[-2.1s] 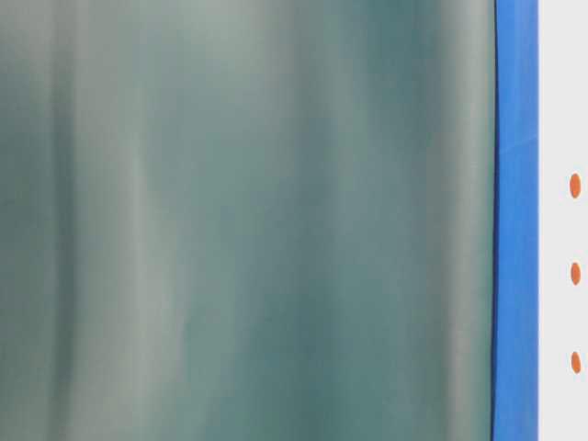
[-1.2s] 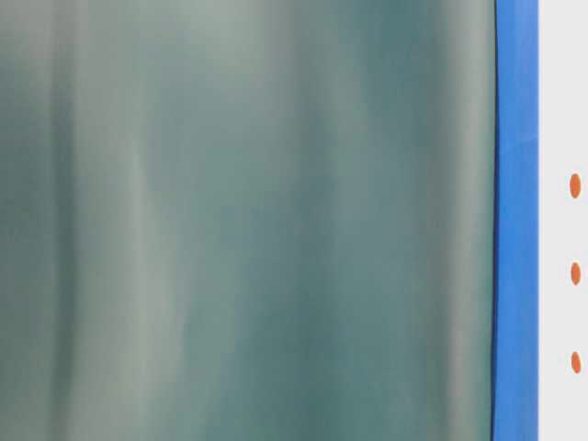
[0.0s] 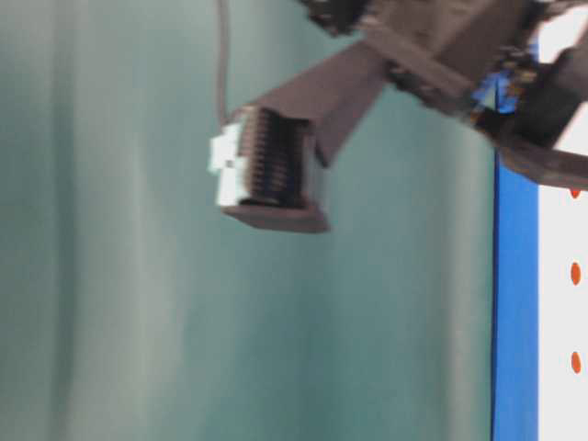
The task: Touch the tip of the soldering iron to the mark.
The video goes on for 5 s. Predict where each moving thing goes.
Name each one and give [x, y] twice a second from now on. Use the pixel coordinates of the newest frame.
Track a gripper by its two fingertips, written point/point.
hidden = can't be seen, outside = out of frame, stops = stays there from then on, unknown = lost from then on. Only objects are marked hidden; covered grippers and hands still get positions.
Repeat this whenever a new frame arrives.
red-handled soldering iron: hidden hidden hidden [536, 184] [462, 173] [423, 179] [392, 179] [389, 173] [406, 154] [429, 119] [431, 131]
black robot gripper: [586, 124]/[586, 184] outside outside [581, 129]/[565, 140] [504, 109]/[490, 125] [457, 134]/[446, 147] [417, 151]/[409, 162] [411, 147]/[403, 157] [426, 128]/[419, 138] [444, 90]/[439, 100] [446, 102]/[440, 112]

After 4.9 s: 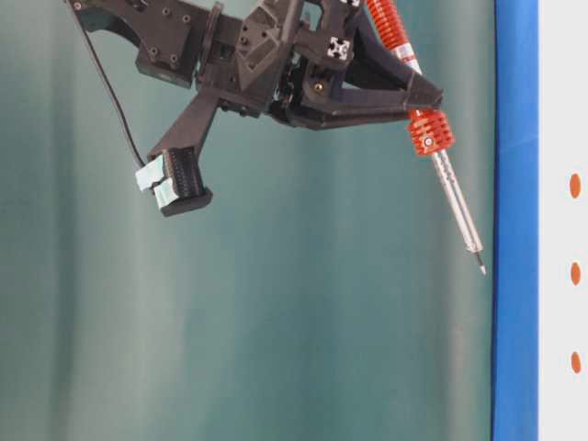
red-handled soldering iron: [427, 124] [447, 159] [474, 182] [503, 202] [521, 215] [524, 216] [514, 213] [454, 186] [394, 160] [345, 132] [355, 95]
black robot gripper: [442, 95]/[436, 105] [461, 129]/[455, 140] [488, 153]/[482, 163] [519, 173]/[512, 183] [538, 186]/[531, 195] [541, 188]/[534, 197] [532, 184]/[525, 194] [471, 158]/[465, 167] [410, 131]/[404, 141] [361, 103]/[355, 112] [371, 65]/[365, 75]

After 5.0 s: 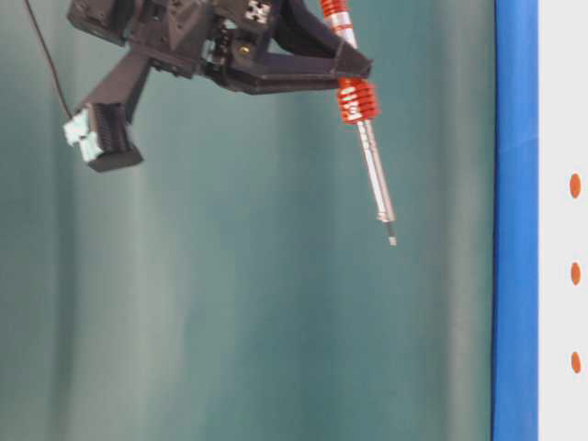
red-handled soldering iron: [356, 94] [444, 112] [519, 126] [535, 130] [534, 126] [534, 126] [491, 126] [371, 127] [305, 88] [307, 22] [357, 16]
black robot gripper: [371, 63]/[366, 74] [460, 82]/[453, 92] [535, 95]/[528, 104] [553, 98]/[547, 108] [553, 94]/[547, 104] [553, 94]/[547, 104] [508, 96]/[501, 106] [388, 98]/[381, 109] [324, 62]/[318, 70] [326, 0]/[321, 4] [371, 0]/[365, 0]

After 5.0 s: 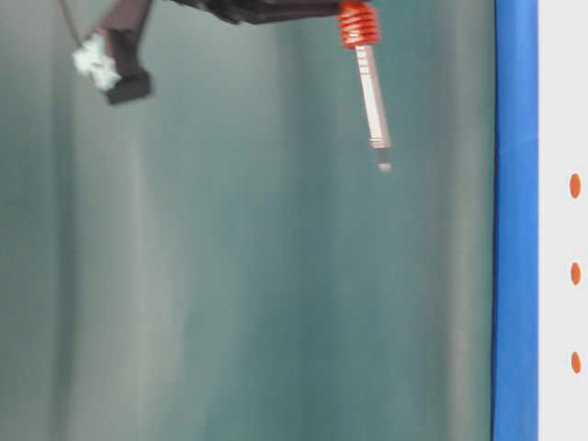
red-handled soldering iron: [357, 16] [440, 28] [517, 37] [535, 36] [535, 36] [535, 38] [527, 41] [461, 47] [324, 50] [316, 42] [318, 17]
black robot gripper: [371, 0]/[365, 0] [454, 0]/[448, 7] [534, 4]/[527, 14] [552, 3]/[546, 13] [552, 3]/[546, 13] [553, 5]/[547, 15] [544, 8]/[538, 18] [478, 15]/[471, 25] [344, 20]/[337, 31] [336, 12]/[329, 24] outside

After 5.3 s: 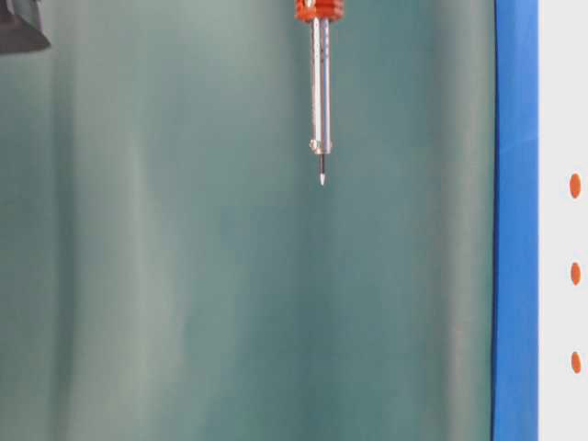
red-handled soldering iron: [320, 0] [377, 5] [434, 11] [468, 14] hidden hidden hidden hidden hidden hidden hidden

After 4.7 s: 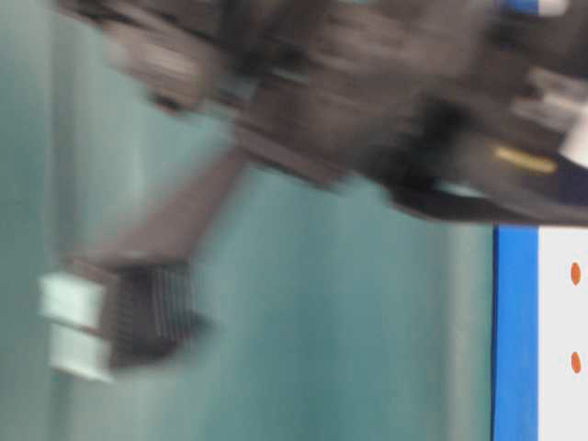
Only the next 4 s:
black robot gripper: outside [475, 147]/[412, 165] [428, 181]/[400, 189] [330, 121]/[318, 128] [243, 7]/[234, 16] outside outside outside outside

